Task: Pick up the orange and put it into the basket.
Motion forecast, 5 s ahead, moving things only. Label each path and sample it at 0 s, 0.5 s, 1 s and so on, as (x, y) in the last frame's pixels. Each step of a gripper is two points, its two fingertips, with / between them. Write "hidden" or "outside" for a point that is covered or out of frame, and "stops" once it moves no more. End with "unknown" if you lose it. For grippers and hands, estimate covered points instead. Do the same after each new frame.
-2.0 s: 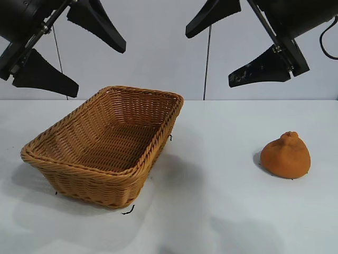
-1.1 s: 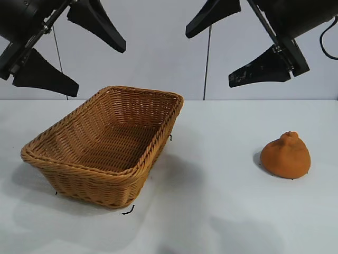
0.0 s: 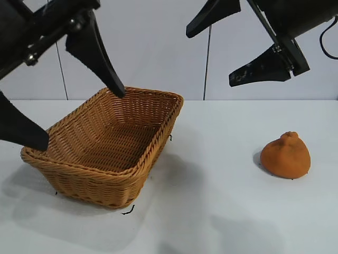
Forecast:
brown wicker basket: (104, 146) (104, 146) (104, 146) (104, 146) (104, 146) (104, 146) (133, 152) (131, 132) (139, 135) (139, 139) (141, 160)
left gripper: (46, 145)/(123, 95) (31, 174)/(98, 122) (43, 170)/(99, 125) (41, 187)/(89, 137) (38, 197)/(85, 150) (49, 208)/(89, 166) (66, 193)/(75, 175) (66, 163)/(71, 148) (55, 135)/(68, 136) (58, 125)/(72, 130) (59, 149)/(75, 153)

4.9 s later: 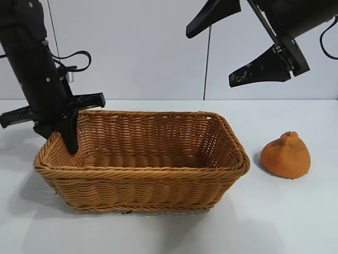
left gripper: (60, 148)/(73, 153) (54, 150)/(80, 152) (47, 147)/(90, 139) (16, 95)/(68, 88) (1, 73)/(19, 69) outside outside outside outside outside outside
right gripper: (187, 34)/(230, 81) (187, 34)/(230, 81) (187, 34)/(230, 81) (187, 34)/(230, 81) (187, 34)/(230, 81) (187, 34)/(230, 81) (187, 34)/(230, 81) (187, 34)/(230, 81) (191, 20)/(236, 64) (267, 47)/(319, 65) (277, 95)/(332, 102)

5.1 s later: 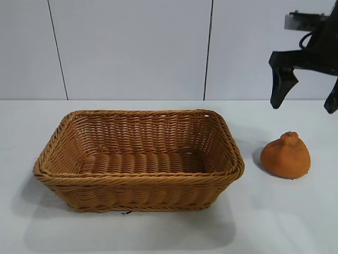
orange with knobbed top: (286, 156) (286, 156) (286, 154) (292, 133) (309, 72) (267, 59) (208, 85) (164, 120) (148, 135) (148, 156) (148, 156)
right gripper: (275, 107)/(330, 112) (266, 150)/(315, 154) (284, 154)/(306, 149) (292, 131)/(309, 124) (309, 71)/(330, 63) (268, 58)/(289, 49) (208, 84)/(227, 75) (165, 120)/(181, 112) (142, 129)/(167, 123) (129, 105)/(180, 101) (176, 62)/(227, 56)

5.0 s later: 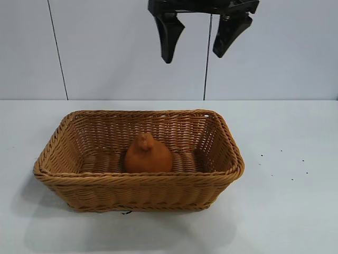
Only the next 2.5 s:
right gripper: (167, 62)/(218, 56) (276, 52)/(328, 51) outside outside outside outside

